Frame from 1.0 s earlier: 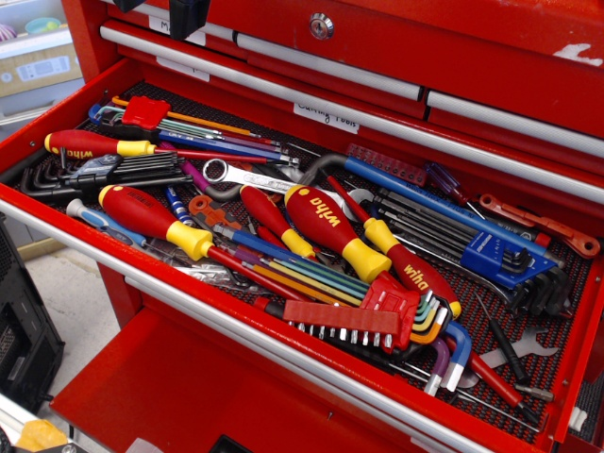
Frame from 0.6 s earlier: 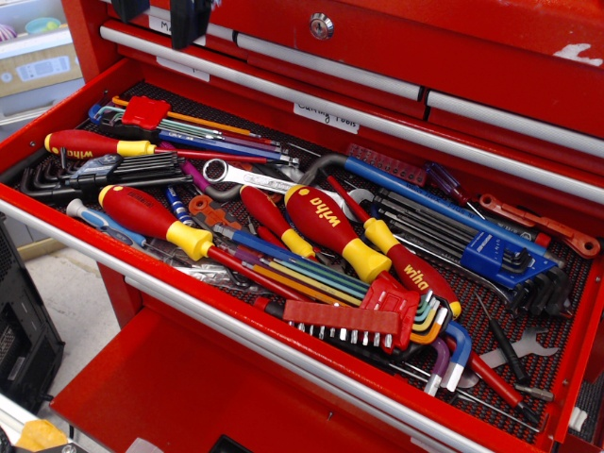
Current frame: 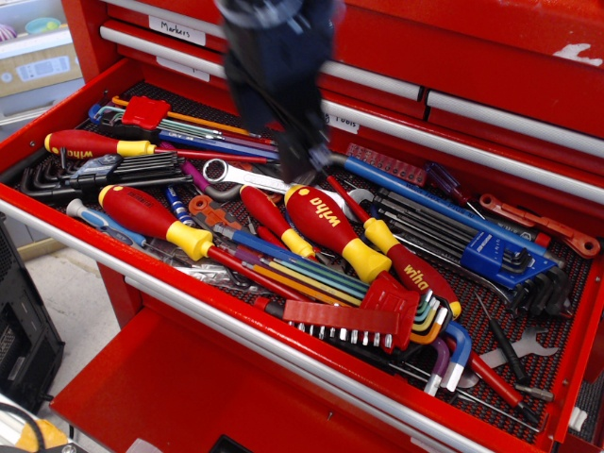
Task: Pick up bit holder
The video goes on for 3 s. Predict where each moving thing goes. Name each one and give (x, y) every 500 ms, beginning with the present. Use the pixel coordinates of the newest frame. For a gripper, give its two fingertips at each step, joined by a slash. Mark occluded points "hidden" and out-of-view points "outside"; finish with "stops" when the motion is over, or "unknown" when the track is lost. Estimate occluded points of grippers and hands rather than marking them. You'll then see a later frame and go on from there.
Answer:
red bit holder with screwdriver bits: (341, 321) (341, 321) (341, 321) (341, 321) (343, 320) (340, 315) (337, 291)
black robot gripper: (254, 131)/(293, 181) (345, 261)/(388, 332) (404, 308)/(446, 376) (371, 306)/(401, 370) (370, 314)/(382, 360) (370, 306)/(384, 347) (365, 263)/(381, 303)

